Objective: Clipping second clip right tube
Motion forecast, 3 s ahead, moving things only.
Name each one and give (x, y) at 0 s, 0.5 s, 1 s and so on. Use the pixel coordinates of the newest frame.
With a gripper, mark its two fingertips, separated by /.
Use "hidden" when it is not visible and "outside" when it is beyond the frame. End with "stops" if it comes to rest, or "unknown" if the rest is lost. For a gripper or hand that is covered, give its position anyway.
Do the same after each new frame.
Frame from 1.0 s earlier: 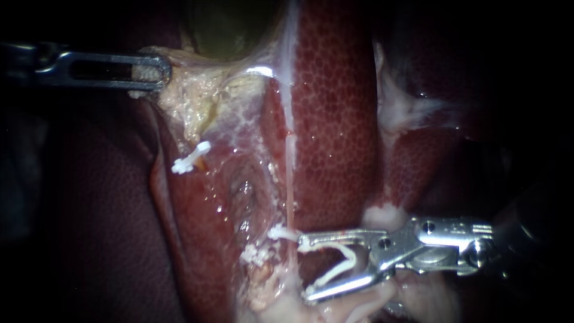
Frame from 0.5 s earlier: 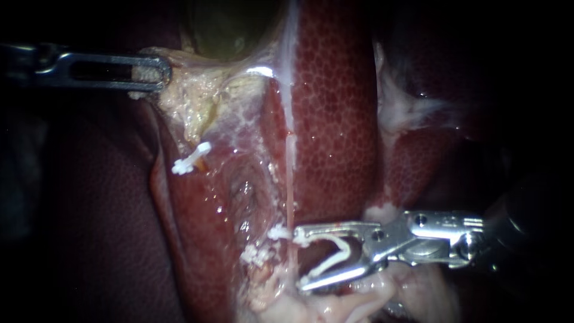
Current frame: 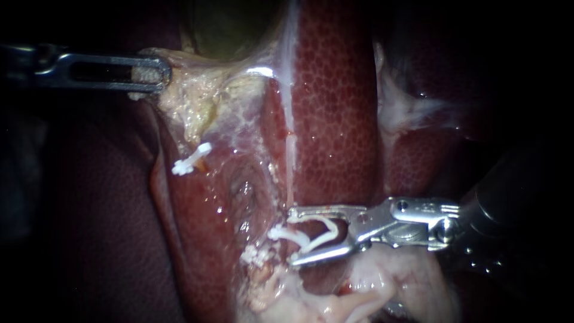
white surgical clip: (314, 235) (317, 228) (309, 224) (297, 223) (283, 224) stops
right gripper: (288, 214)/(291, 262) (292, 205)/(294, 254) (285, 203)/(285, 249) (274, 204)/(271, 247) (260, 208)/(256, 247) (259, 215)/(256, 244) (257, 223)/(256, 232)

